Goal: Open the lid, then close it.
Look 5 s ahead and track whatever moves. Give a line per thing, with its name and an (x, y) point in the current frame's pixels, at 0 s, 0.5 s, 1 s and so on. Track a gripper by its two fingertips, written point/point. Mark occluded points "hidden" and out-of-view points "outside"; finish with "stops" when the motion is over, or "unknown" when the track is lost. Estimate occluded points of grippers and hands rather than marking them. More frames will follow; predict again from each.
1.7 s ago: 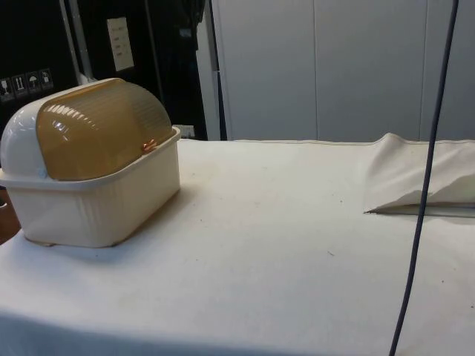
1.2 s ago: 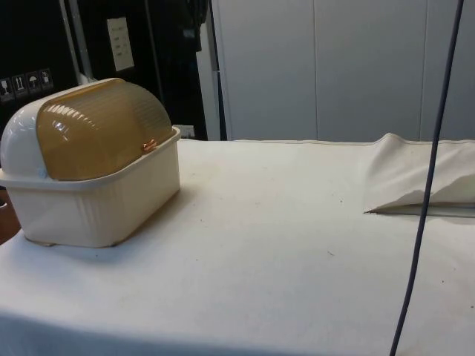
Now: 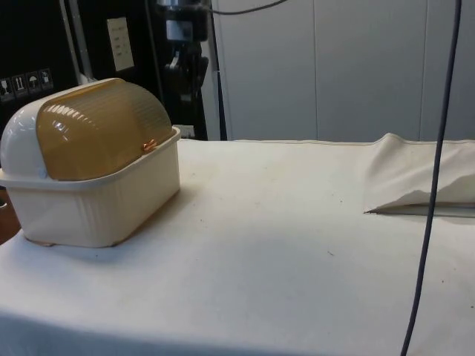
black robot gripper: (185, 102)/(189, 100) (172, 131)/(176, 129) (170, 145)/(174, 143) (172, 144)/(176, 142) (174, 143)/(178, 142) (165, 145)/(169, 144) (159, 153)/(163, 151) (159, 152)/(162, 150) (158, 150)/(162, 149) (156, 149)/(160, 148) (149, 136)/(152, 135)

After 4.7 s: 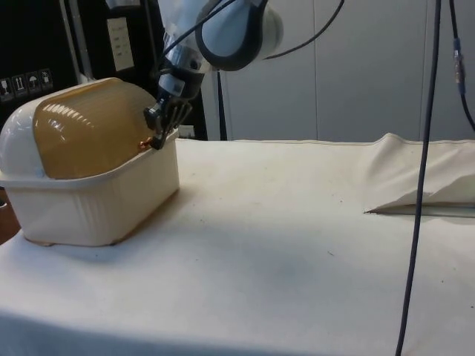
translucent amber lid: (98, 127) (91, 123) (87, 120) stops
black robot gripper: (154, 148)/(158, 147) (146, 130)/(149, 129) (131, 113)/(135, 111) (112, 96)/(116, 95) (96, 83)/(100, 82) (94, 73)/(97, 72) (88, 72)/(92, 70) (80, 74)/(84, 73) (78, 82)/(82, 80) (81, 87)/(84, 86) (93, 97)/(97, 96)

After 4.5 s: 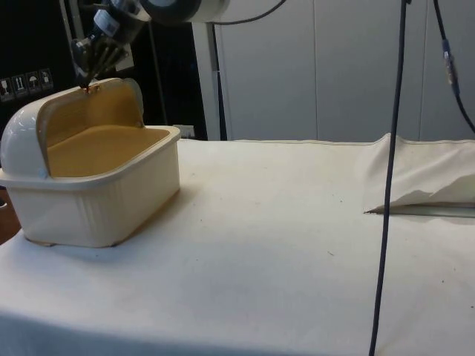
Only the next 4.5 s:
translucent amber lid: (84, 116) (85, 117) (86, 118) (87, 119) (88, 119) (88, 119) (88, 122) (95, 126) (101, 128) (101, 128)
black robot gripper: (81, 88)/(85, 86) (94, 98)/(98, 97) (104, 106)/(107, 104) (109, 109)/(112, 107) (114, 112)/(117, 111) (104, 111)/(108, 109) (112, 127)/(116, 125) (126, 136)/(130, 134) (150, 142)/(154, 141) (168, 147)/(172, 146)

